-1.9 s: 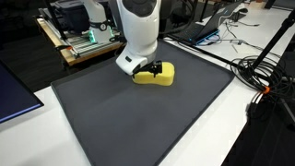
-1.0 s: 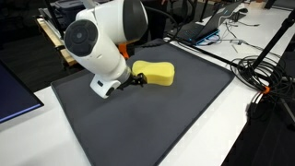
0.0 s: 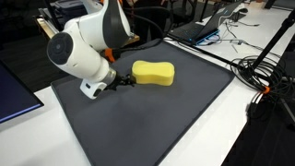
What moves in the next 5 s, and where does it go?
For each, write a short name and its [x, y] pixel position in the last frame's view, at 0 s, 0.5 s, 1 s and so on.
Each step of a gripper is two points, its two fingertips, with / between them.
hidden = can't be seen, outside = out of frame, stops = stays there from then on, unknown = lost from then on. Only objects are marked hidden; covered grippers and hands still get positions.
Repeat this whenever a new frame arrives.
gripper: [116, 89]/[132, 86] [111, 83]/[125, 78] [109, 77]/[122, 71] [107, 71]/[119, 65] [113, 62]/[126, 55] [121, 54]/[135, 48] [122, 53]/[136, 46] [127, 43]/[143, 37] [143, 29]/[157, 23] [155, 26]/[168, 22] [163, 25]/[175, 24]

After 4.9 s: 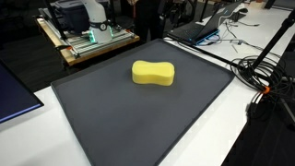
gripper: [162, 25]/[174, 24] [169, 25]/[181, 27] [178, 29]/[192, 32] [181, 33]/[195, 37] [185, 32]/[200, 37] [188, 38]/[205, 46] [181, 48]/[198, 58] [173, 57]/[193, 66] [161, 65]/[184, 72] [150, 68]/[173, 73] [139, 62]/[162, 63]

